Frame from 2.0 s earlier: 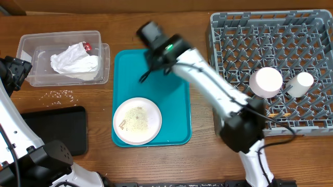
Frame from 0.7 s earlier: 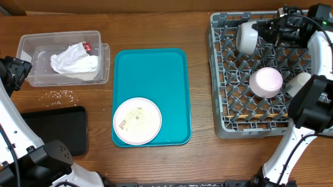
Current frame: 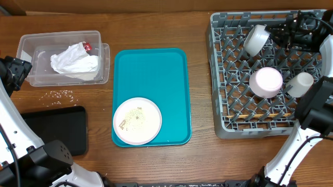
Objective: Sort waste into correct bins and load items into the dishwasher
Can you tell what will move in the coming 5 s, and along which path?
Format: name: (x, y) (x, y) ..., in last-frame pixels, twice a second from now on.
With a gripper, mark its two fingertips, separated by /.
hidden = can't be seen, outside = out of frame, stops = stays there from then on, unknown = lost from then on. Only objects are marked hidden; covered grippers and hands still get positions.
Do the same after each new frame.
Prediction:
small white bowl: (257, 41) (261, 53) (262, 55) (261, 57) (260, 57) hidden (261, 56) stops
robot's left gripper: (9, 107)/(24, 77) (9, 107)/(24, 77) (9, 107)/(24, 77) (9, 107)/(24, 77) (9, 107)/(24, 77) (9, 107)/(24, 77) (9, 107)/(24, 77) (9, 106)/(24, 77) (62, 79)/(80, 56) (126, 91)/(152, 82) (151, 104)/(172, 100)
robot's right gripper: (266, 29)/(266, 32) (300, 26)/(300, 34) (263, 38)/(269, 42) (268, 58)/(270, 59) (272, 40)/(277, 43) (186, 64)/(210, 64) (176, 78)/(201, 74) (240, 47)/(266, 56) (247, 46)/(273, 56) stops

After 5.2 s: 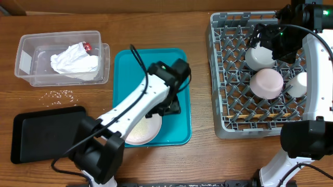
pale pink plate: (137, 121) (137, 121) (137, 121) (135, 121) (130, 120) (117, 112) (87, 114) (75, 116) (63, 119) (55, 118) (51, 115)
rice with food scraps: (135, 119) hidden hidden hidden hidden (114, 110) hidden hidden (59, 128) (59, 130) (57, 134)
robot's left gripper: (151, 116)/(169, 113) (147, 122)/(164, 122) (152, 126)/(161, 127) (157, 125)/(158, 125) (153, 125)/(153, 125) (143, 114)/(143, 114) (109, 108)/(109, 108) (73, 105)/(73, 105) (69, 99)/(69, 99) (60, 97)/(60, 97) (50, 98)/(50, 98)

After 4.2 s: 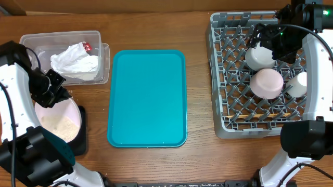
pale pink plate: (58, 119) (54, 117) (49, 114) (45, 112) (45, 113) (48, 119) (63, 119) (93, 105) (131, 99) (142, 97) (143, 101)
rice with food scraps: (59, 128) (58, 132) (57, 136) (56, 140) stops
robot's left gripper: (70, 97)/(70, 97) (55, 98)/(55, 98) (43, 98)/(43, 98) (36, 96)/(36, 96) (35, 97)/(35, 97) (36, 99)/(36, 99) (50, 105)/(50, 105) (89, 92)/(89, 91) (151, 88)/(151, 87) (164, 94)/(164, 94) (159, 98)/(164, 98)

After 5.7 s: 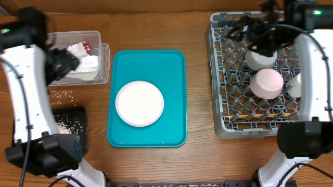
pale pink plate: (139, 103) (140, 103) (141, 103) (141, 102) (142, 102) (190, 65) (239, 27) (242, 24) (232, 29) (226, 32) (226, 32)
robot's left gripper: (50, 93)/(72, 71) (19, 110)/(38, 84) (15, 111)/(35, 85) stops
robot's right gripper: (221, 39)/(242, 48) (159, 89)/(180, 86) (152, 103)/(167, 101) (158, 98)/(166, 98) (165, 101)/(165, 101) (202, 44)/(202, 44) (274, 27)/(274, 27) (259, 33)/(259, 33) (230, 39)/(244, 39) (235, 19)/(271, 27) (237, 76)/(273, 80)

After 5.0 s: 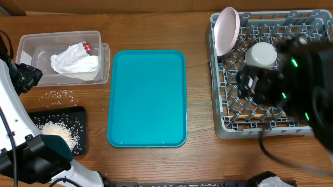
robot's left gripper: (14, 111)/(35, 86) (14, 111)/(34, 86) (14, 111)/(34, 86) (14, 111)/(34, 86) (14, 111)/(34, 86) (14, 111)/(34, 86) (14, 111)/(34, 86) (14, 111)/(34, 86) (14, 111)/(34, 86) (9, 112)/(31, 88) (25, 116)/(47, 91)
robot's right gripper: (237, 76)/(273, 80) (246, 96)/(281, 104) (237, 93)/(271, 98) (233, 103)/(260, 102) (227, 107)/(253, 97) (237, 104)/(265, 98) (248, 104)/(276, 105) stops

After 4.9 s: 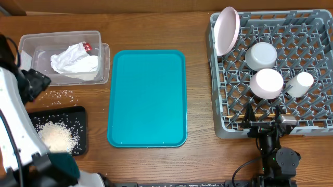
robot's left gripper: (22, 116)/(43, 90) (65, 114)/(90, 97) (82, 119)/(106, 107) (91, 118)/(116, 112) (89, 116)/(114, 111) (82, 109)/(109, 105) (85, 112)/(112, 108) stops

